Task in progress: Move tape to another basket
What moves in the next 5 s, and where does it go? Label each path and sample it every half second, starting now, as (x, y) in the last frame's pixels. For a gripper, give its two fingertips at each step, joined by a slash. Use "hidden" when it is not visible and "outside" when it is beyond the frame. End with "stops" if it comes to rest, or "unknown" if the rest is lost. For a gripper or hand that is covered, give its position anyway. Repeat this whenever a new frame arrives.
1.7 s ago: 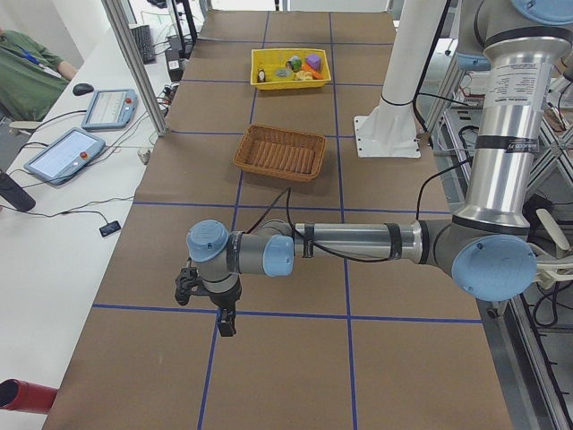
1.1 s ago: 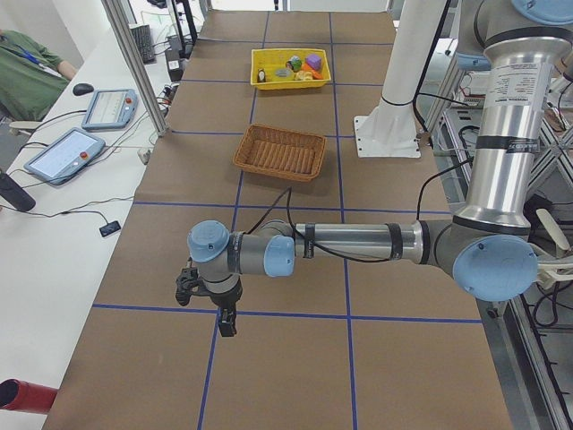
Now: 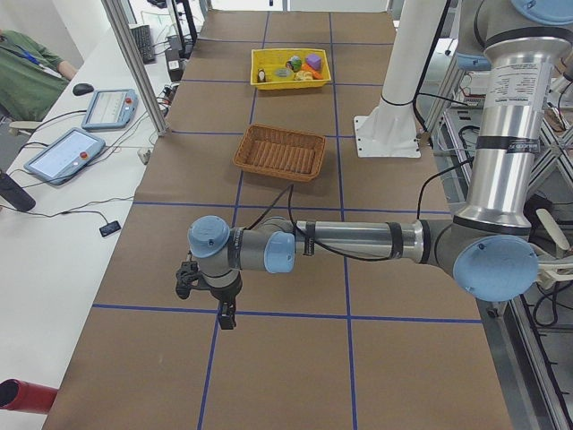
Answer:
yellow tape roll: (283, 75) (283, 75) (283, 75) (283, 75) (283, 75) (282, 74) (280, 70) (278, 67) (274, 59) (268, 44) (266, 33)
robot's left gripper: (232, 325)/(236, 293) (231, 314)/(236, 283) (232, 314)/(236, 283) (232, 315)/(236, 284) (232, 315)/(236, 284) (230, 313)/(234, 281) (229, 309)/(234, 278) (224, 291)/(230, 261) (220, 275)/(226, 245) (218, 237)/(221, 209) (229, 198)/(230, 171)
robot's right gripper: (270, 8)/(267, 0) (263, 19)/(257, 11) (266, 41)/(258, 35) (273, 60)/(263, 56) (277, 69)/(268, 65) (281, 75)/(271, 70) (281, 76)/(273, 72) (276, 74)/(274, 73) (269, 55)/(267, 54) (267, 42)/(265, 42) (262, 37)/(262, 38)

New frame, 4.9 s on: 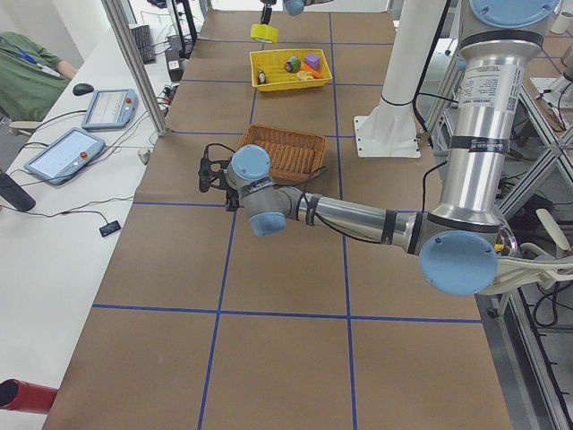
yellow tape roll: (264, 33) (273, 32) (282, 32) (292, 36) (299, 41) stops
robot's left gripper: (227, 204)/(229, 177) (235, 172)/(237, 145) (256, 120)/(248, 94) (279, 82)/(267, 61) (281, 58)/(265, 40) (285, 50)/(269, 33) (290, 50)/(275, 34) (293, 48)/(278, 32) (295, 47)/(282, 32) (295, 46)/(284, 35) (293, 42)/(289, 38)
robot's right gripper: (263, 36)/(262, 37) (267, 38)/(267, 40) (280, 40)/(280, 43) (294, 47)/(294, 51) (300, 53)/(300, 58) (302, 54)/(302, 59) (300, 55)/(300, 59) (299, 56)/(299, 61) (297, 56)/(297, 60) stops

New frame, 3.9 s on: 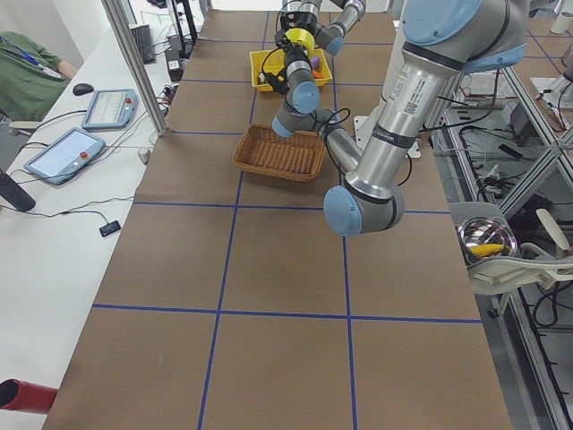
yellow tape roll: (299, 43) (300, 43) (301, 44) (303, 44) (298, 64) (293, 86) (289, 108) (287, 132) (285, 148) (284, 153) (283, 153)
robot's left gripper: (295, 47)/(281, 32) (295, 47)/(283, 34) (292, 42)/(289, 38) (294, 43)/(291, 39) (295, 54)/(292, 50) (291, 78)/(289, 72) (285, 102)/(285, 97) (284, 125)/(284, 120) (284, 141)/(284, 137) (283, 146)/(282, 142) (278, 149)/(278, 137)
robot's right gripper: (298, 56)/(298, 61) (296, 55)/(296, 60) (295, 53)/(296, 63) (296, 48)/(299, 67) (292, 47)/(292, 63) (260, 35)/(260, 44) (238, 10)/(239, 12) (243, 3)/outside (255, 2)/outside outside outside

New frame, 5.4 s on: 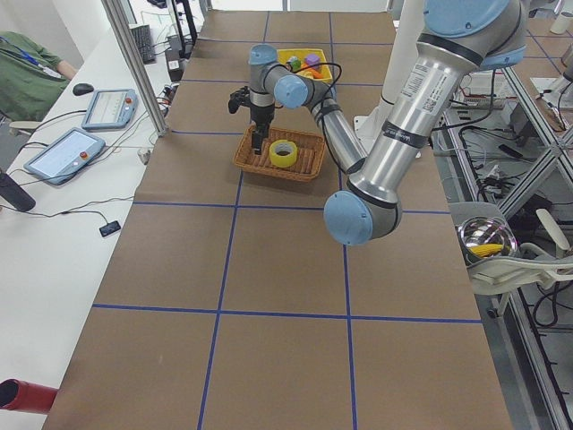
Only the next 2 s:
robot's left gripper: (258, 155)/(265, 140) (246, 215)/(253, 196) (238, 276)/(250, 250) (236, 325)/(245, 292) (245, 334)/(251, 299)
robot's right gripper: outside outside (269, 0)/outside (276, 5)/outside (282, 10)/(280, 3)

